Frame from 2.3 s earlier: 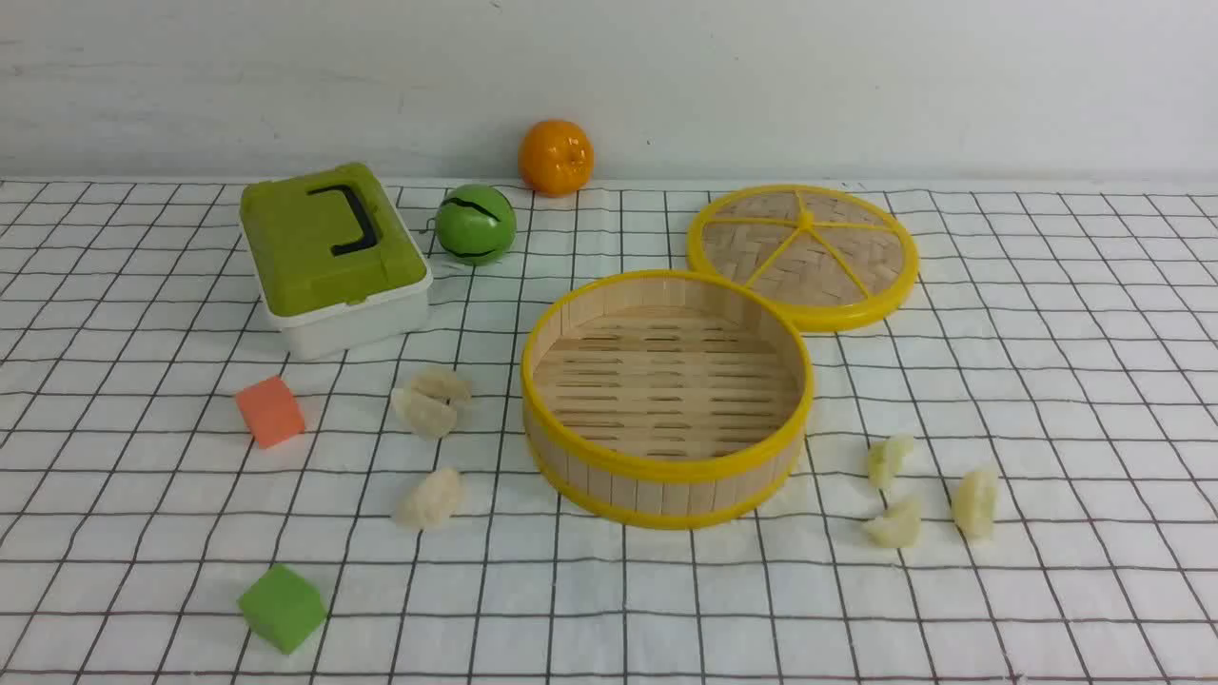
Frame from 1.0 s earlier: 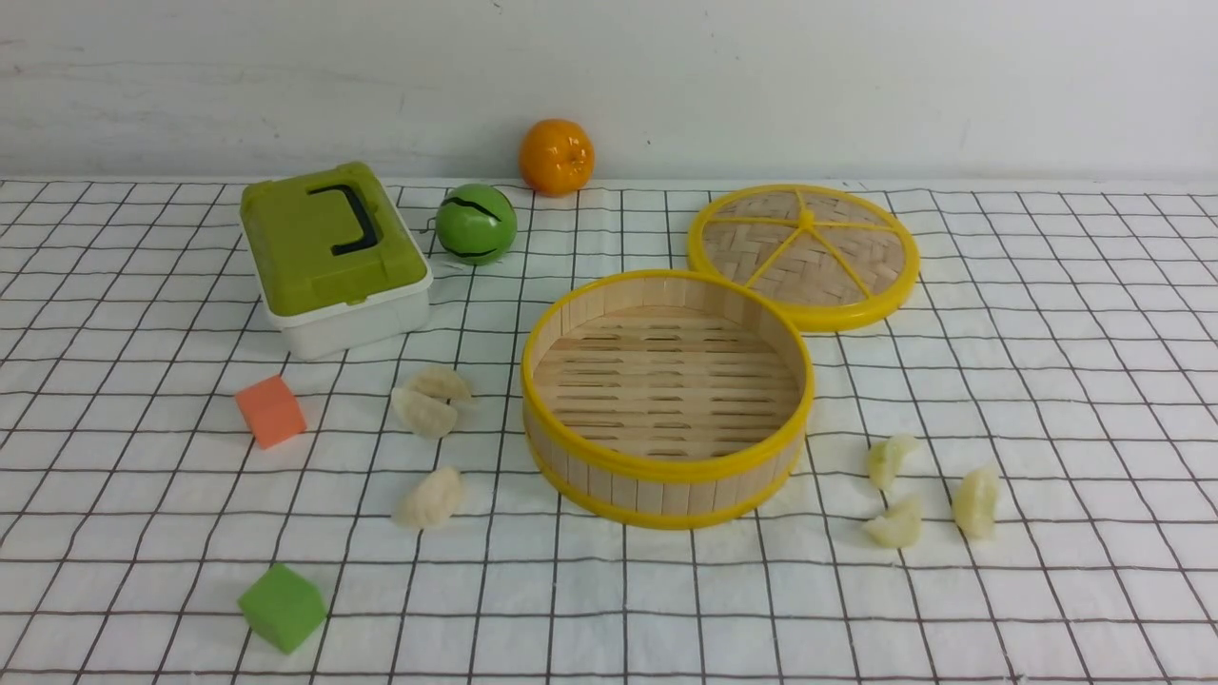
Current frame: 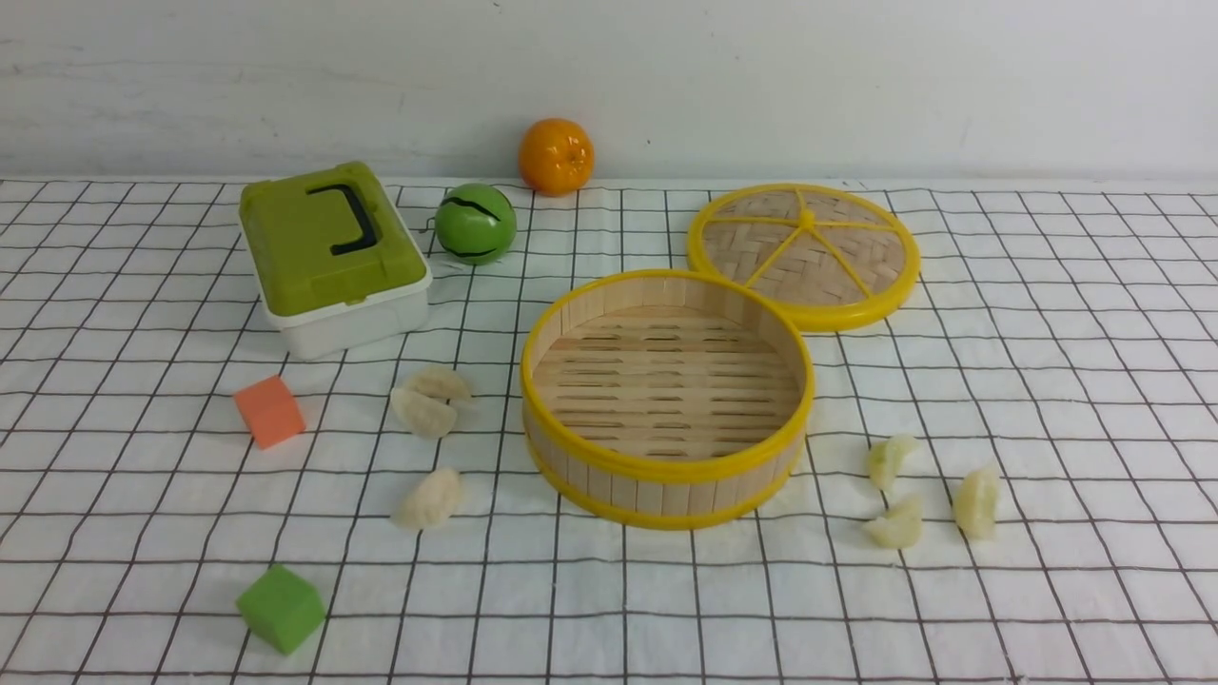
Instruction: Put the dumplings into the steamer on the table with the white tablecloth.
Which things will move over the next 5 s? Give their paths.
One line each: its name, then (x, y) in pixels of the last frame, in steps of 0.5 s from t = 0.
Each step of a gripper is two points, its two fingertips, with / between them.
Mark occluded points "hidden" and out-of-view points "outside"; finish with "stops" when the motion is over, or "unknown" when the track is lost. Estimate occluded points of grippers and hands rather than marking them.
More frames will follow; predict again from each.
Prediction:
white dumpling: (430, 499) (430, 499) (430, 499) (430, 499) (430, 499) (430, 499) (452, 446) (575, 370) (633, 352) (623, 354) (622, 354)
robot's left gripper: outside outside (78, 539)/(125, 515) (108, 589)/(156, 570) (395, 417)/(402, 415) (420, 440)/(471, 455) (433, 482)/(464, 490) (621, 263)/(650, 255) (613, 341)/(639, 333) (587, 280)/(639, 268) (432, 347)/(482, 346)
robot's right gripper: outside outside outside (1130, 589)/(1133, 588) (1094, 588)/(1098, 588) (1093, 594)/(1100, 593) (1091, 593)/(1100, 592) (1086, 582)/(1098, 580) stops

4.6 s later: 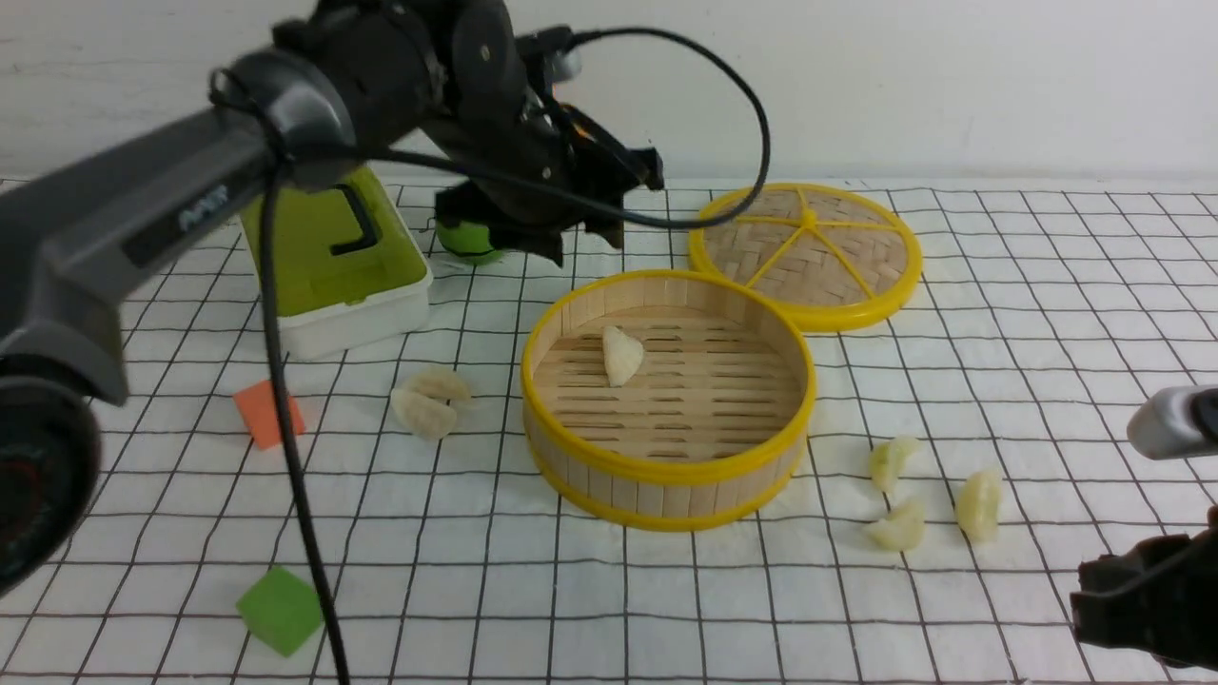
white dumpling: (423, 411) (423, 411) (423, 411) (440, 407) (528, 388) (617, 369) (688, 354) stops
robot's left gripper: (562, 249)/(616, 240) (422, 372)/(470, 366) (401, 397)/(443, 379) (403, 406)/(432, 398) (590, 269)/(621, 263) (698, 353)/(726, 351) (676, 355)/(723, 351) (544, 161)/(602, 167) (397, 351)/(450, 348) (399, 380)/(446, 369) (412, 384)/(435, 381)

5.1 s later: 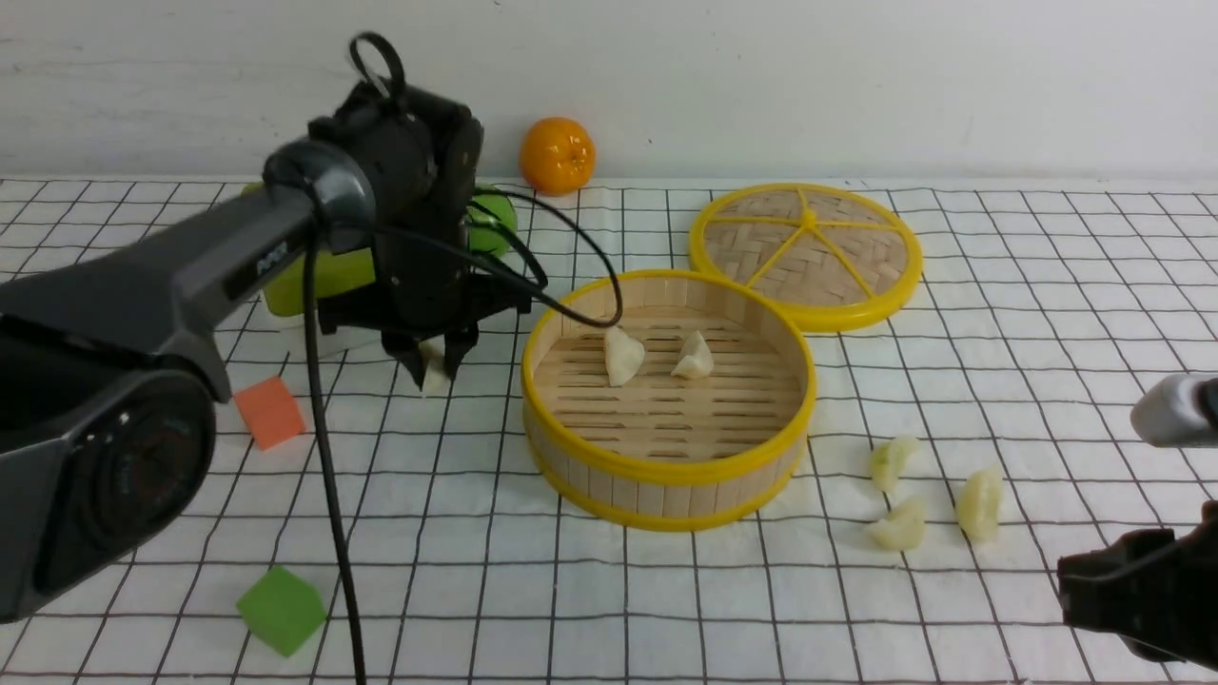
white dumpling: (434, 369) (700, 333) (716, 341) (732, 349) (738, 352) (738, 352) (738, 352) hidden hidden (738, 352) (738, 352)
pale green dumpling: (976, 502) (976, 502) (976, 502) (976, 502) hidden hidden hidden hidden hidden (622, 390) (628, 398)
robot's left gripper: (423, 370)/(446, 367) (701, 321)/(725, 321) (753, 345)/(776, 347) (721, 358)/(772, 363) (673, 21)/(709, 24) (394, 203)/(394, 203) outside outside outside outside (18, 472)/(18, 472)
robot's right gripper: (1059, 577)/(1089, 576) (1058, 572)/(1090, 571) (1058, 572)/(1091, 570) (1058, 578)/(1093, 574) (1072, 522)/(1116, 517) (961, 464)/(1020, 468) (954, 503)/(991, 503) (749, 318)/(786, 317) (620, 392)/(652, 394) (643, 338)/(718, 346) (871, 397)/(944, 406)

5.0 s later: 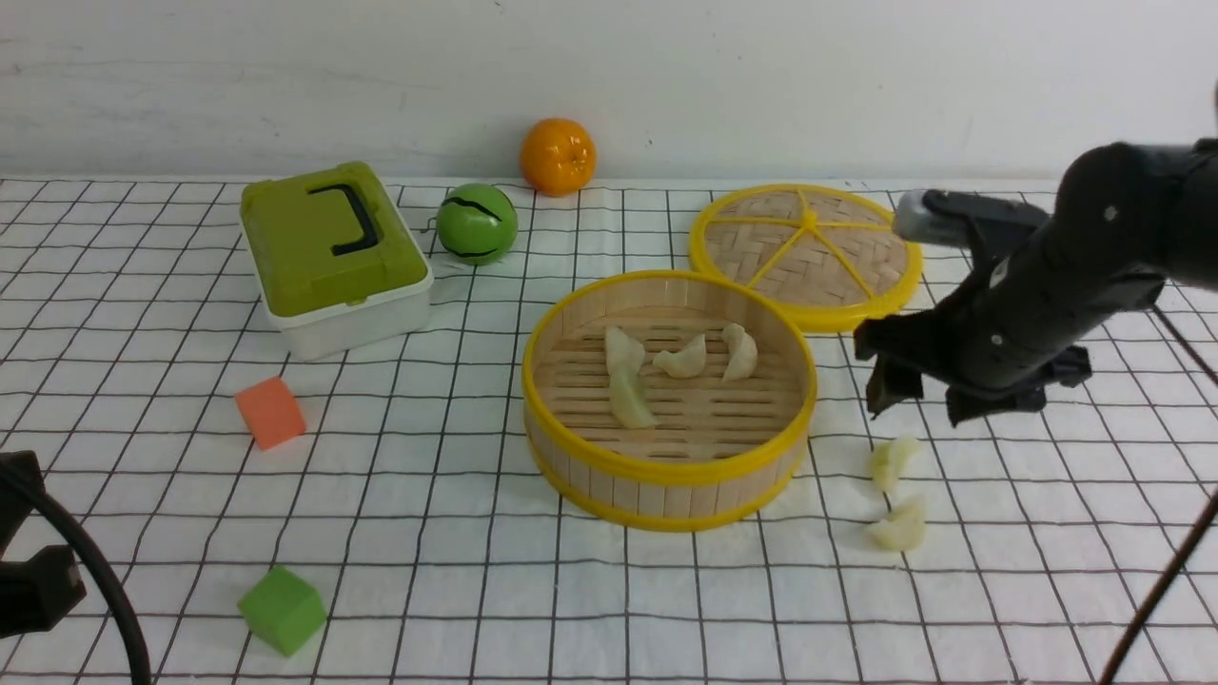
pale green dumpling: (889, 460) (838, 412) (779, 356) (694, 396) (673, 406) stops
pale green dumpling: (896, 525) (896, 525) (896, 525) (896, 525) (896, 525) (899, 531) (901, 537) (911, 465) (799, 426) (743, 415) (749, 409)
robot's left gripper: (18, 472)/(18, 472) (16, 470)/(17, 470) (12, 467)/(16, 467) (10, 468)/(17, 467) (5, 469)/(13, 469) (2, 470)/(14, 470) (2, 470)/(15, 470) outside/(16, 470) outside/(12, 465) stops
robot's right gripper: (871, 397)/(944, 406) (866, 453)/(898, 459) (794, 329)/(823, 331) (650, 390)/(676, 391) (652, 343)/(704, 348) (874, 491)/(937, 480) (871, 515)/(926, 518) (898, 463)/(927, 461) (737, 333)/(762, 325) (716, 386)/(741, 376) (699, 303)/(714, 298)

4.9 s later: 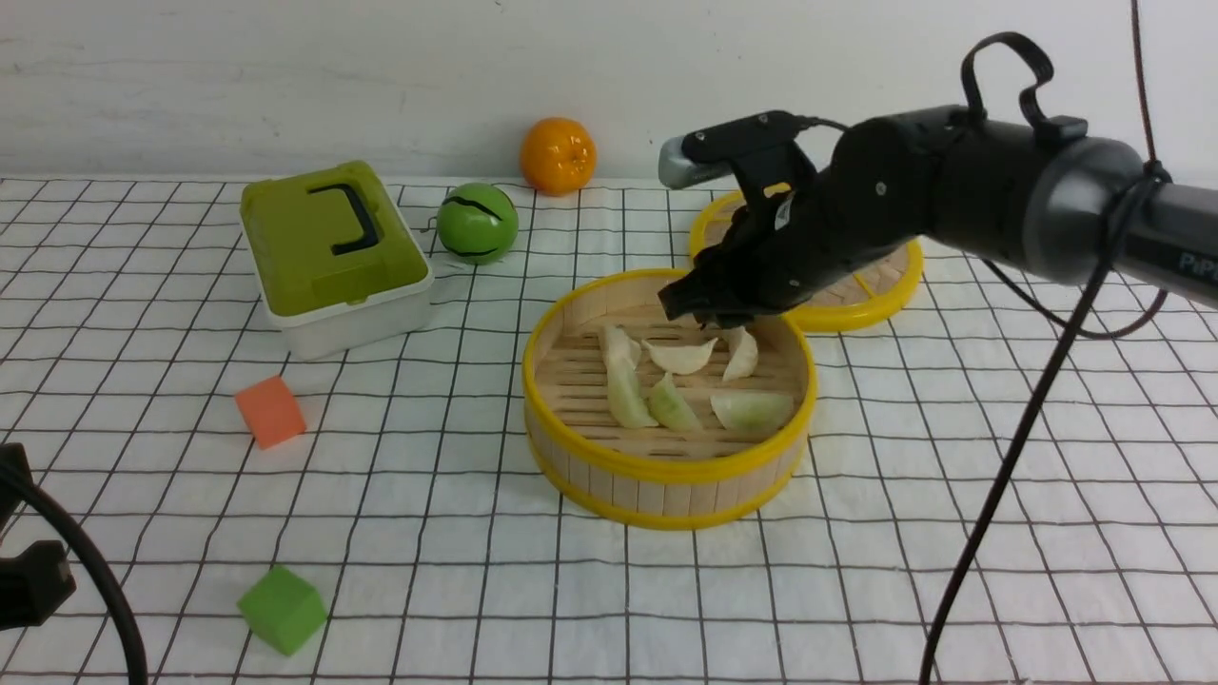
pale green dumpling: (752, 409) (740, 409) (740, 409) (740, 409) (740, 409) (740, 409) (740, 409) (727, 410) (705, 410) stops
robot's left gripper: outside/(11, 463) outside/(7, 464) outside/(6, 463) outside/(6, 461) outside/(6, 460) outside/(7, 460) outside/(9, 460) outside/(9, 460) outside/(10, 460) (2, 462)/(32, 461) (76, 475)/(76, 475)
robot's right gripper: (696, 308)/(726, 298) (702, 361)/(702, 361) (701, 314)/(703, 314) (662, 341)/(664, 340) (695, 330)/(697, 328) (698, 340)/(701, 339) (723, 321)/(727, 318) (771, 411)/(776, 408) (727, 411)/(734, 408) (980, 178)/(991, 172) (1148, 288)/(1151, 287)

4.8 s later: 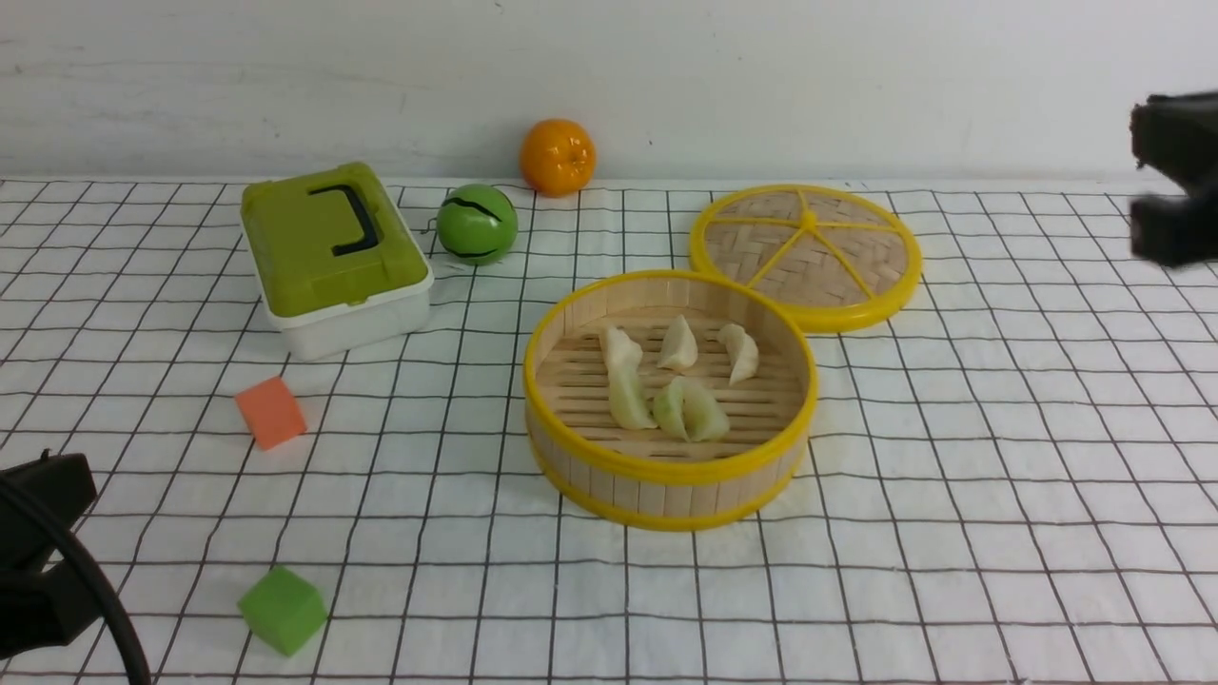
robot's left gripper: (73, 476)/(73, 476) (76, 475)/(76, 475) (73, 477)/(73, 477) (72, 478)/(72, 478) (72, 478)/(72, 478) (72, 478)/(73, 478) (71, 478)/(74, 478) (67, 480)/(74, 480) (36, 520)/(45, 520) outside outside
robot's right gripper: (1140, 129)/(1144, 127) (1127, 378)/(1130, 376) (1173, 377)/(1178, 373) outside outside outside outside stops

